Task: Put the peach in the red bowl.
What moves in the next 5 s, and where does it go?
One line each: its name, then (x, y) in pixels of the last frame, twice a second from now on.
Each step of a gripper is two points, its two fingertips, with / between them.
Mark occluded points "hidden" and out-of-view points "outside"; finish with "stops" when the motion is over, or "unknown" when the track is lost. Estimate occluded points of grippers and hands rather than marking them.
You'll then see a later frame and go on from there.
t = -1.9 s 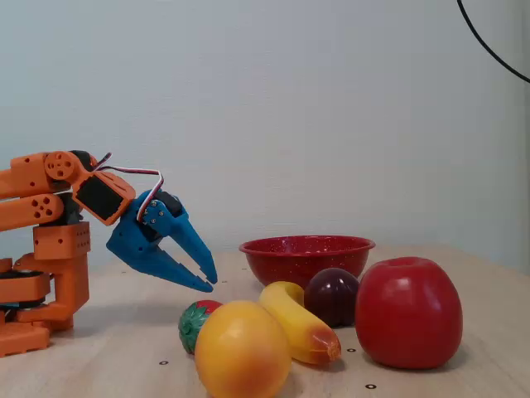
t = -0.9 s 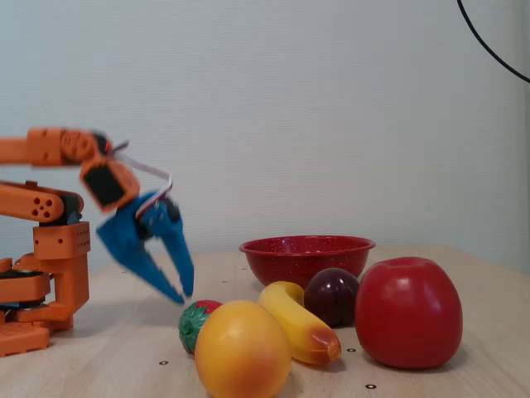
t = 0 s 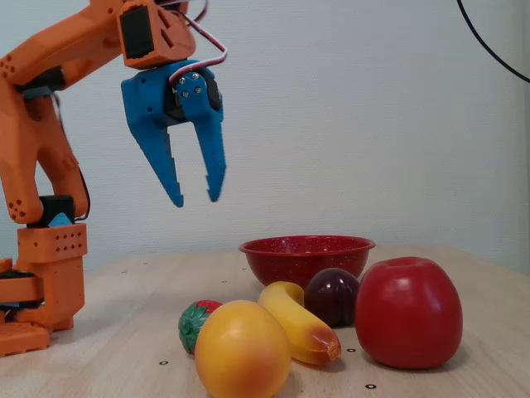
yellow-orange peach: (243, 351) (243, 351) (244, 351) (246, 351) (249, 351) (244, 352) (244, 352) (244, 352) (246, 351) (257, 317) (273, 235)
blue robot gripper: (180, 206)/(214, 201) (160, 258)/(314, 198) (173, 304)/(336, 241) (186, 350)/(358, 284) (198, 387)/(377, 318) (193, 396)/(372, 338) (193, 396)/(366, 349) (193, 395)/(342, 371) (196, 388)/(323, 380) (209, 348)/(320, 335) (231, 270)/(334, 241)

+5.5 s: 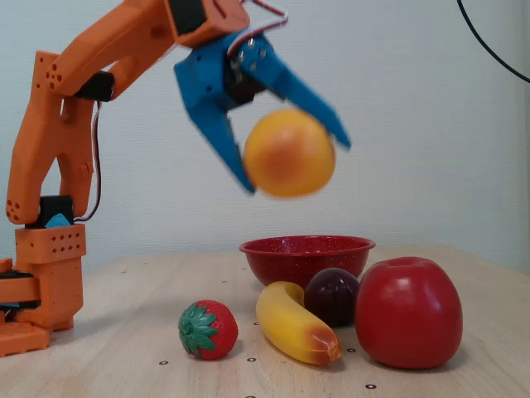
yellow-orange peach: (289, 153) (287, 104) (255, 168) (280, 210) (317, 249) (317, 256) (320, 257) stops
blue robot gripper: (253, 192)/(349, 147) (267, 140)/(328, 88) (238, 195)/(287, 161) (262, 230)/(300, 200) (274, 247)/(305, 222) (300, 216)/(306, 209) (297, 169)/(301, 160) (274, 195)/(276, 186) (251, 221)/(251, 211) (225, 259)/(228, 251) (199, 297)/(204, 291)

